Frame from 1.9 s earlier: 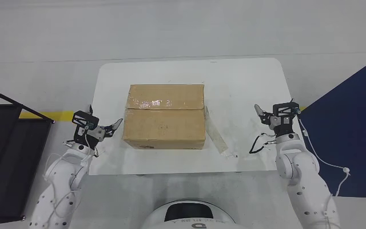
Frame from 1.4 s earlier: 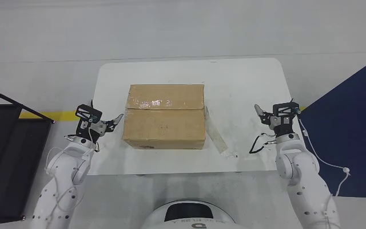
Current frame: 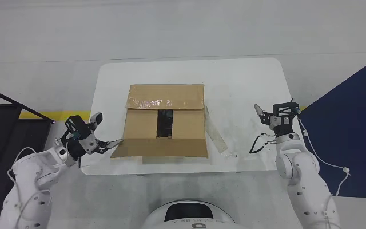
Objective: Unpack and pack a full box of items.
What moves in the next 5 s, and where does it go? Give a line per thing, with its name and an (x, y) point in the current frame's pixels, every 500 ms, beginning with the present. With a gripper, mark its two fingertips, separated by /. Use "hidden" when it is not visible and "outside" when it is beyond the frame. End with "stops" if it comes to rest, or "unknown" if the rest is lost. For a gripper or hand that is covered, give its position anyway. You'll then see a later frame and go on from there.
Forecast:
robot's left gripper: (100, 112)/(123, 141) (100, 114)/(123, 144) (80, 101)/(112, 124) (80, 101)/(112, 124) (80, 101)/(112, 124) (80, 101)/(112, 124) (80, 101)/(112, 124) (97, 89)/(129, 119) (140, 86)/(157, 120) (160, 81)/(178, 115) (149, 85)/(167, 116)
robot's right gripper: (253, 105)/(289, 99) (253, 105)/(289, 99) (244, 102)/(278, 95) (197, 124)/(222, 95) (198, 111)/(226, 88) (196, 74)/(229, 56) (192, 71)/(216, 55) (209, 84)/(235, 72) (213, 114)/(239, 99) (202, 125)/(225, 105) (205, 130)/(226, 108)

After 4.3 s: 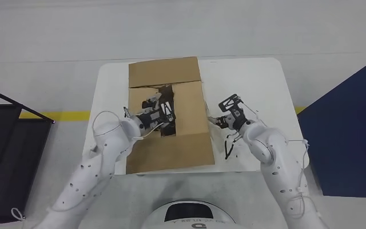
cardboard box: (167, 114) (167, 114) (167, 114) (174, 108) stops
dark gray cylinder: (169, 121) (169, 121) (169, 121) (174, 117) hidden (174, 117) (174, 117) (175, 117) (176, 117) (176, 117) hidden
robot's left gripper: (155, 91)/(168, 123) (161, 79)/(181, 113) (160, 90)/(175, 121) (174, 75)/(197, 108) (200, 84)/(215, 117) (140, 58)/(176, 89) (62, 82)/(103, 95) (90, 88)/(123, 103) (111, 93)/(139, 110) (111, 96)/(139, 114) (81, 101)/(113, 113)
robot's right gripper: (207, 118)/(233, 101) (202, 132)/(223, 109) (203, 130)/(225, 107) (200, 138)/(219, 112) (266, 121)/(291, 105) (277, 113)/(308, 87) (234, 108)/(267, 76) (184, 116)/(205, 82) (179, 111)/(194, 80) (159, 108)/(176, 78) (137, 101)/(155, 71)

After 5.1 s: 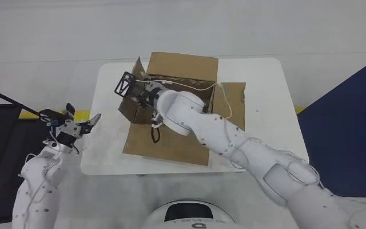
dark gray cylinder: hidden hidden hidden hidden (176, 117) (177, 117) (175, 112) (174, 107) hidden (215, 84) (248, 96)
robot's left gripper: (68, 105)/(101, 115) (39, 112)/(72, 118) stops
robot's right gripper: (131, 99)/(146, 72) (103, 108)/(118, 81) (132, 113)/(148, 78) (136, 114)/(156, 77) (161, 115)/(177, 102) (174, 116)/(186, 107) (178, 116)/(188, 110) (175, 109)/(175, 109) (164, 94)/(164, 94) (234, 85)/(235, 85) (253, 99)/(253, 99)

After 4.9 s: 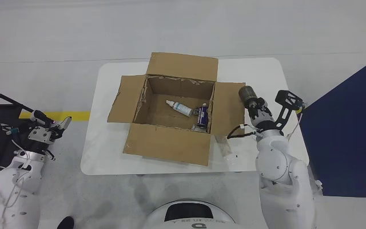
dark gray cylinder: (248, 96) hidden hidden (268, 121) (264, 123) stops
robot's right gripper: (254, 99)/(254, 99) (271, 105)/(272, 105) (288, 116)/(288, 117) (275, 123)/(275, 123) (264, 121)/(279, 129) (271, 100)/(288, 114) (213, 89)/(241, 94) (188, 96)/(219, 88) (157, 108)/(177, 84) (170, 114)/(188, 92) (174, 116)/(183, 104)

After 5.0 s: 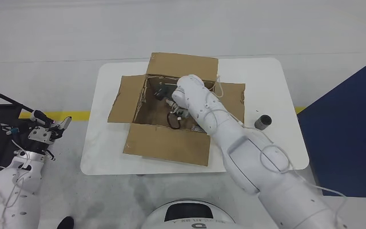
small white bottle: (180, 108) (173, 104) (174, 102) (185, 93) (218, 90) (262, 117) (274, 130) (268, 135) (266, 135) (265, 135) hidden
robot's right gripper: (174, 116)/(183, 104) (173, 107)/(176, 103) (167, 97)/(171, 93) (175, 101)/(179, 97) (229, 88)/(235, 88) (268, 119)/(271, 122) (270, 130)/(272, 134) (266, 129)/(272, 140) (267, 129)/(273, 141) (269, 119)/(278, 134) (232, 100)/(245, 105)

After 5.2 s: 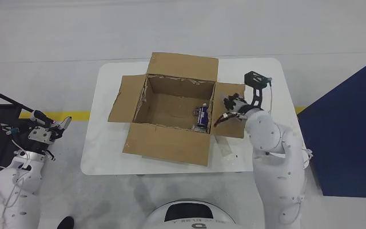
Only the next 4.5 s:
cardboard box: (176, 108) (176, 108) (175, 108) (171, 108) (152, 109) stops
blue spray can: (203, 116) (203, 116) (203, 116) (199, 115) (181, 113) stops
small metal part: (196, 112) (196, 112) (196, 112) (192, 111) (174, 110) (172, 110) (171, 110) hidden hidden hidden
robot's right gripper: (220, 94)/(233, 98) (194, 89)/(208, 90) (214, 88)/(232, 94) (196, 93)/(220, 96) (180, 94)/(195, 92) (175, 103)/(202, 92) (162, 110)/(191, 91) (153, 112)/(166, 96) (159, 115)/(175, 100) (163, 115)/(177, 103)

